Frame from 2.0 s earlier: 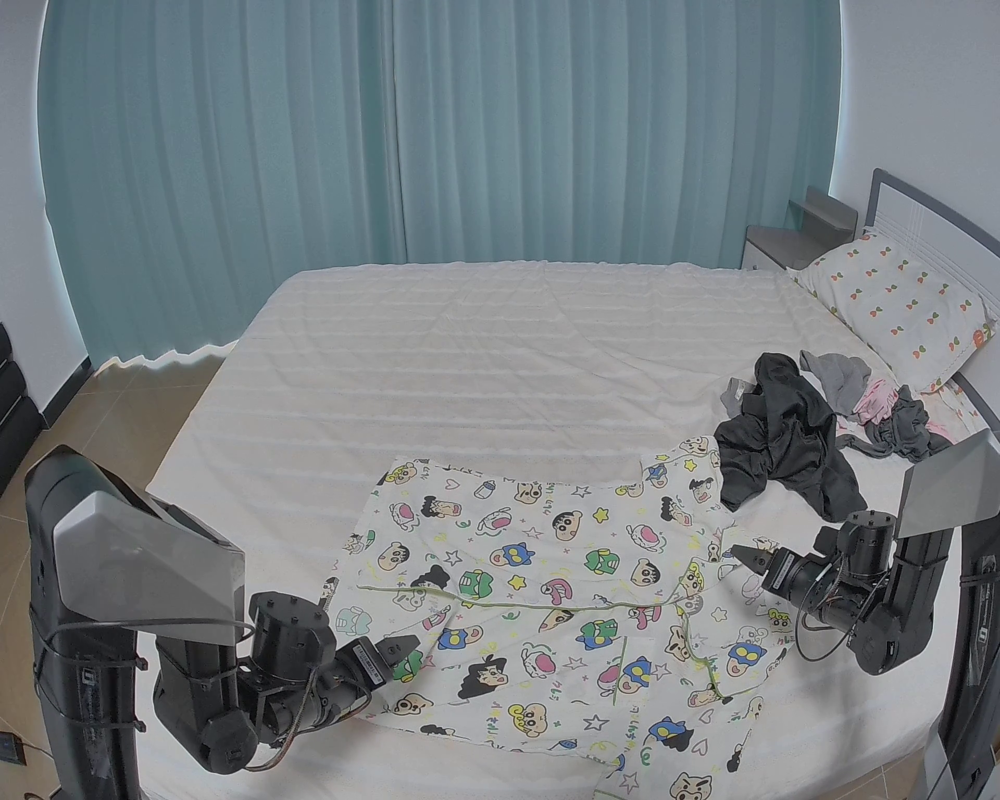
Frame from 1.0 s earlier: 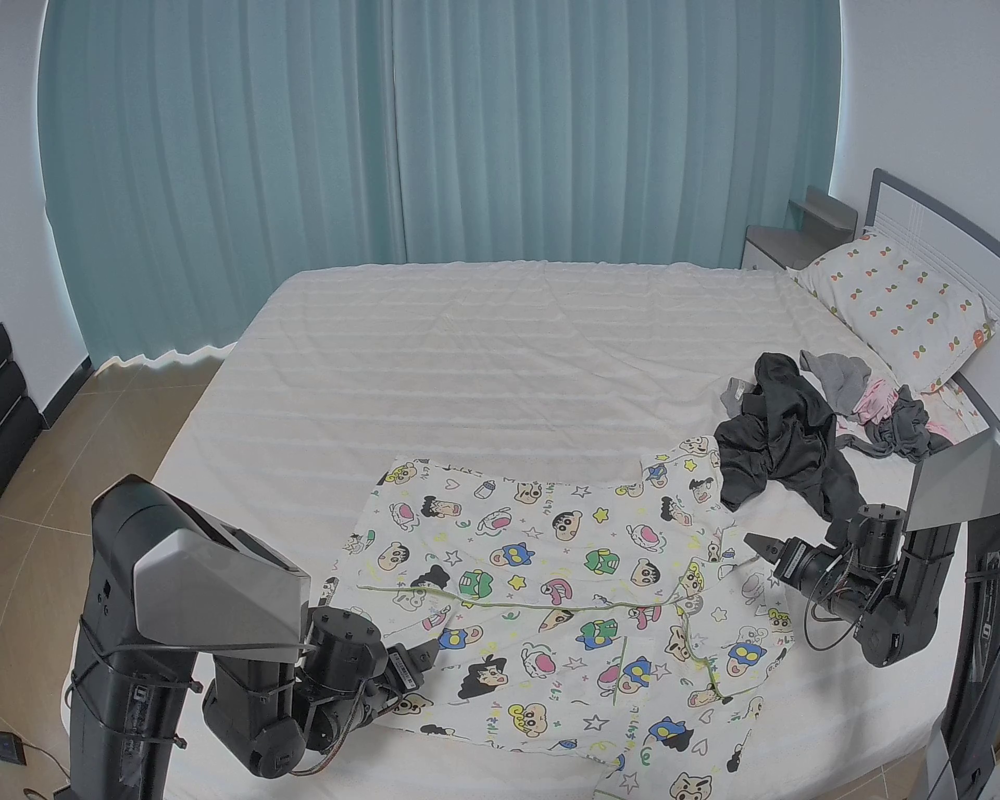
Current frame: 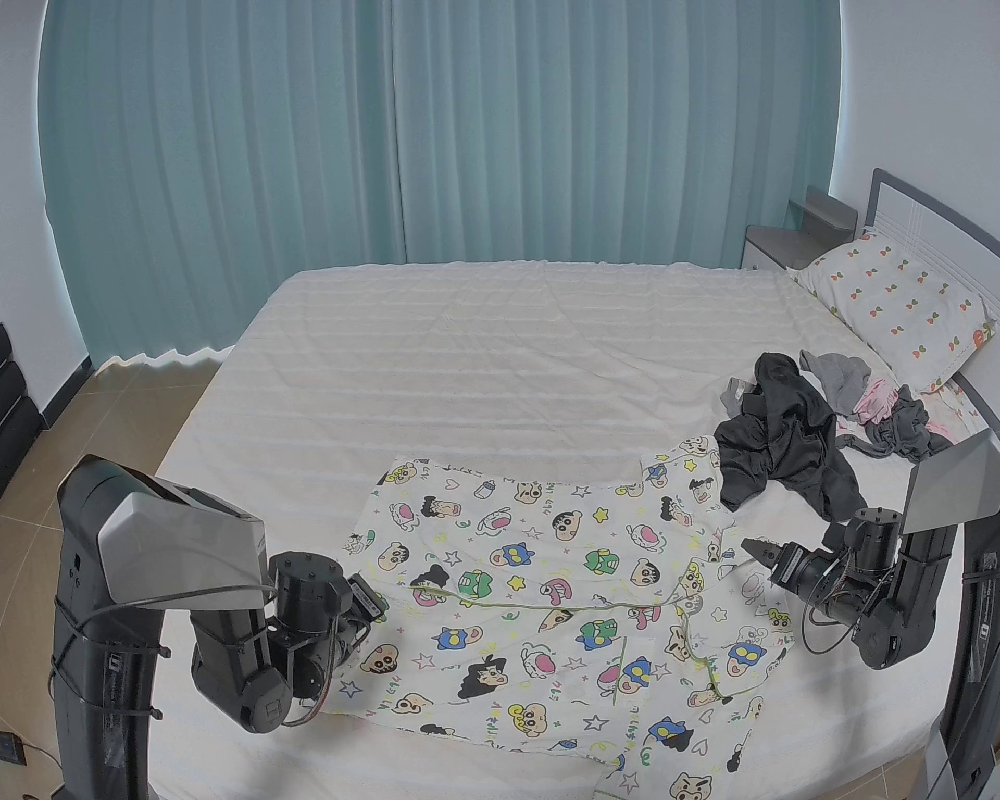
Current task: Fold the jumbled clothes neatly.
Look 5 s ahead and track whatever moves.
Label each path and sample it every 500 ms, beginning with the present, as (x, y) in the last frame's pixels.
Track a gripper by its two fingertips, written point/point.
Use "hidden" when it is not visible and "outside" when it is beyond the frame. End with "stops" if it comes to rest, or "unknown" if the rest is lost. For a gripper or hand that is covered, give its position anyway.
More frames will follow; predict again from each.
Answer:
white cartoon-print pajama shirt: (562, 612) (561, 612) (561, 612) (561, 612) (561, 612) (560, 607) (556, 580) (553, 551) stops
robot's left gripper: (347, 582)/(349, 581) (332, 561)/(335, 560) (327, 559)/(329, 557) (304, 569)/(349, 542) (295, 598)/(348, 570) (299, 646)/(347, 613) (294, 665)/(342, 631) (295, 668)/(343, 635) (297, 671)/(347, 639) stops
robot's right gripper: (746, 542)/(786, 564) (745, 544)/(785, 566) (744, 548)/(784, 570) (743, 550)/(784, 572) (744, 549)/(784, 572) (750, 543)/(790, 567) (735, 566)/(780, 582) (697, 655)/(748, 651) (672, 699)/(726, 687) (656, 699)/(712, 691) (690, 702)/(693, 701)

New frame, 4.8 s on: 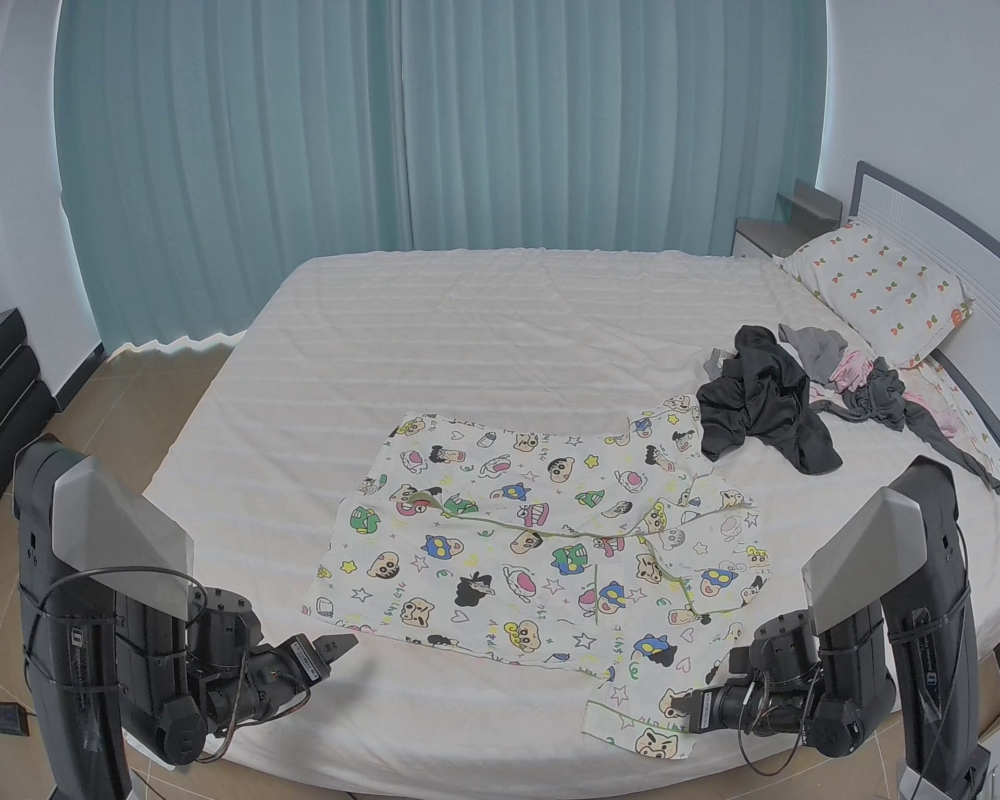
robot's left gripper: (300, 672)/(351, 640) (296, 669)/(348, 637) (302, 657)/(354, 625) (303, 653)/(355, 621) (301, 653)/(353, 621) (298, 649)/(350, 616) (288, 639)/(344, 610) (296, 621)/(354, 594) (299, 603)/(355, 578) (327, 596)/(336, 592) (323, 602)/(326, 601)
robot's right gripper: (679, 700)/(685, 699) (712, 702)/(714, 702) (711, 714)/(714, 713) (668, 732)/(722, 711) (647, 729)/(707, 712) (671, 724)/(675, 723) (695, 728)/(697, 727) (699, 724)/(702, 723) stops

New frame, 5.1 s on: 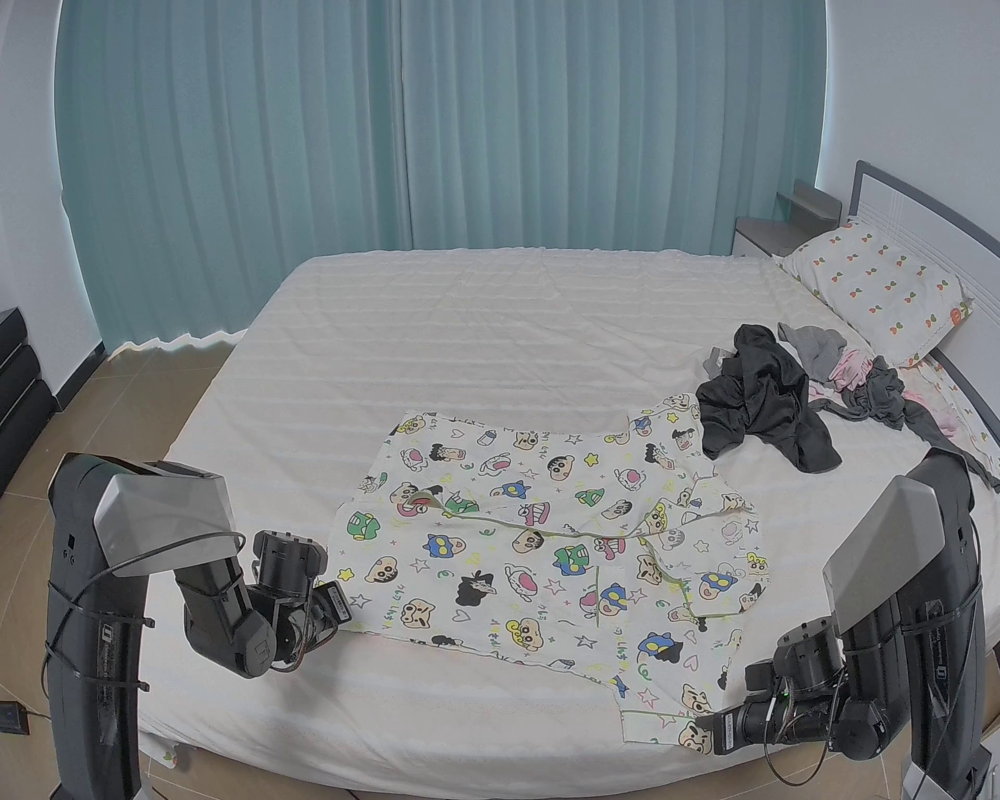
white cartoon-print pajama shirt: (553, 550) (553, 553) (553, 559) (555, 561) (555, 561) (555, 561) (555, 562) (554, 572) (552, 591) (550, 611) (550, 608)
robot's left gripper: (321, 606)/(324, 605) (310, 623)/(313, 622) (303, 654)/(306, 654) (314, 641)/(322, 639) (305, 614)/(366, 609) (320, 627)/(383, 632) (341, 637)/(344, 637) (328, 659)/(331, 659) (318, 705)/(321, 706) (315, 741)/(318, 742) (328, 709)/(331, 709)
robot's right gripper: (701, 719)/(703, 718) (711, 731)/(714, 730) (725, 741)/(728, 740) (732, 734)/(735, 733) (728, 735)/(731, 734) (728, 737)/(731, 736) (730, 736)/(733, 735) (739, 745)/(742, 744) (749, 754)/(752, 753) (757, 766)/(760, 764) (751, 730)/(754, 729)

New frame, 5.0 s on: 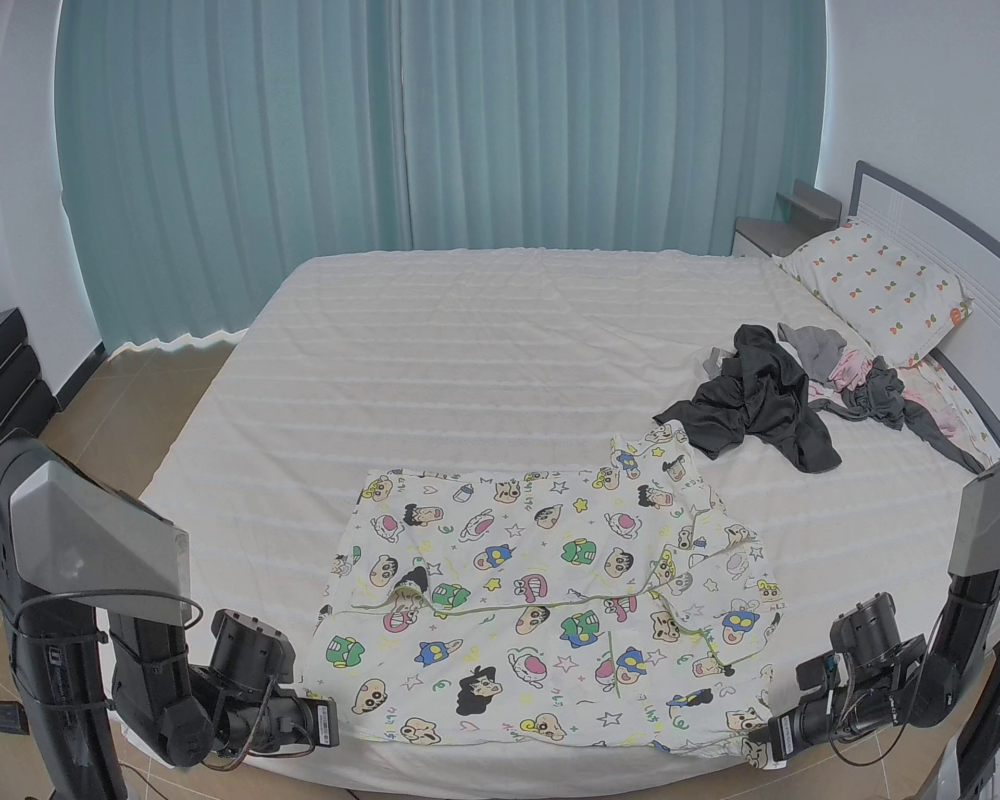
white cartoon-print pajama shirt: (550, 608) (552, 589) (552, 569) stops
robot's left gripper: (328, 709)/(331, 709) (333, 652)/(336, 652) (352, 582)/(355, 581) (355, 556)/(358, 555) (360, 558)/(362, 556) (324, 561)/(372, 521) (293, 563)/(332, 513) (275, 570)/(298, 512) (273, 612)/(296, 556) (274, 615)/(297, 560) (275, 619)/(301, 565)
robot's right gripper: (751, 730)/(754, 729) (760, 671)/(763, 670) (751, 620)/(754, 619) (743, 581)/(745, 582) (734, 575)/(736, 576) (713, 572)/(757, 585) (720, 565)/(759, 589) (685, 591)/(727, 618) (688, 604)/(733, 627) (704, 581)/(749, 607) (687, 576)/(733, 602)

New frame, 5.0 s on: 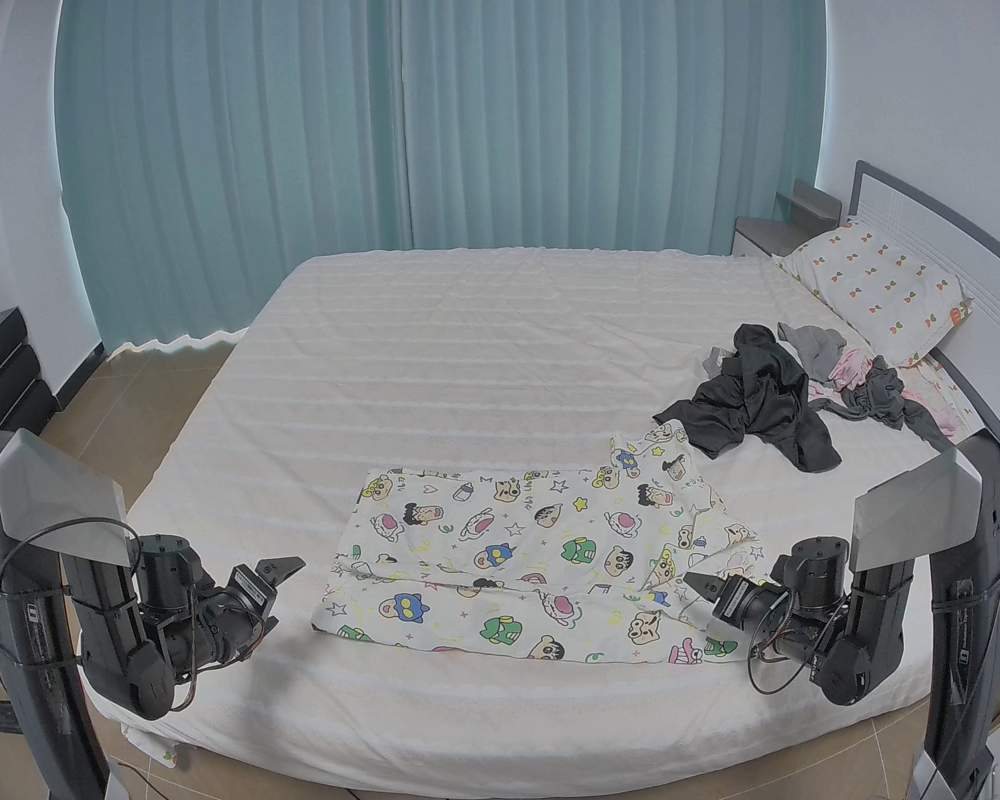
robot's right gripper: (687, 576)/(733, 602) (691, 582)/(736, 608) (697, 578)/(727, 596) (711, 593)/(714, 594) (715, 597)/(717, 598) (720, 602)/(722, 603) (698, 586)/(743, 608) (705, 563)/(749, 589) (718, 570)/(732, 578) (729, 570)/(731, 572) (732, 564)/(734, 565)

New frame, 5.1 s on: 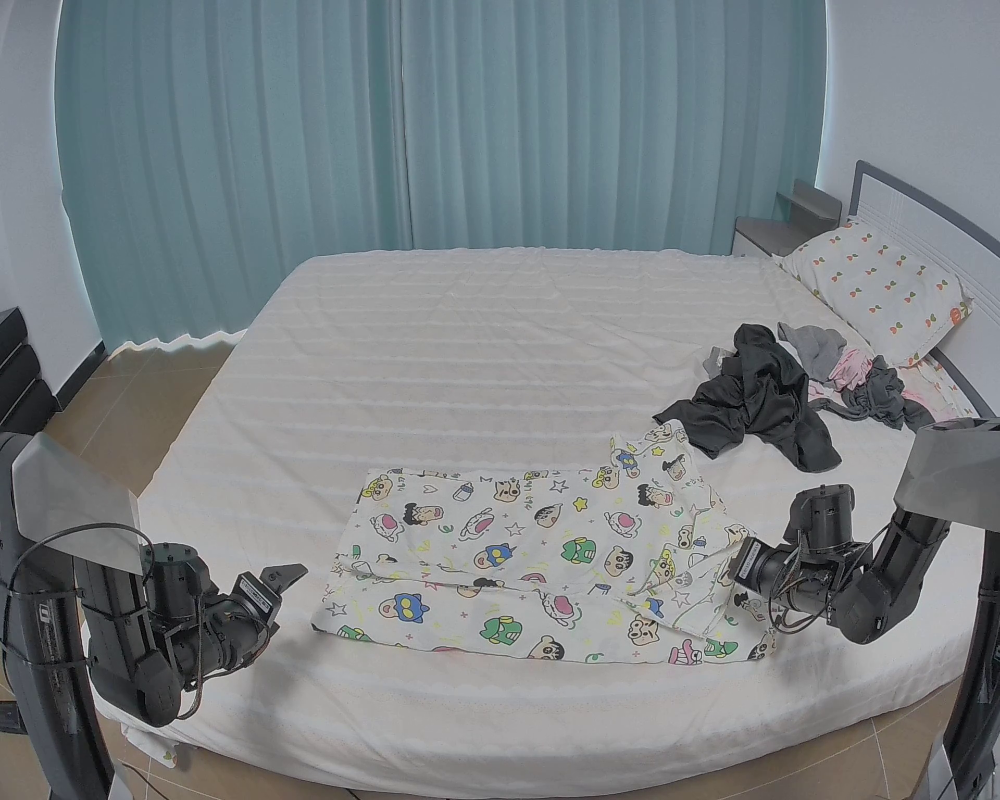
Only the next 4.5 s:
white cartoon-print pajama shirt: (550, 562) (550, 562) (553, 566) (553, 566) (553, 566) (553, 566) (553, 565) (553, 564) (553, 564) (555, 589)
robot's right gripper: (732, 564)/(735, 565) (737, 615)/(740, 616) (706, 643)/(748, 658) (677, 595)/(739, 616) (600, 589)/(664, 607) (557, 609)/(622, 621) (562, 580)/(624, 594) (561, 559)/(624, 576) (649, 571)/(703, 598) (715, 565)/(752, 597)

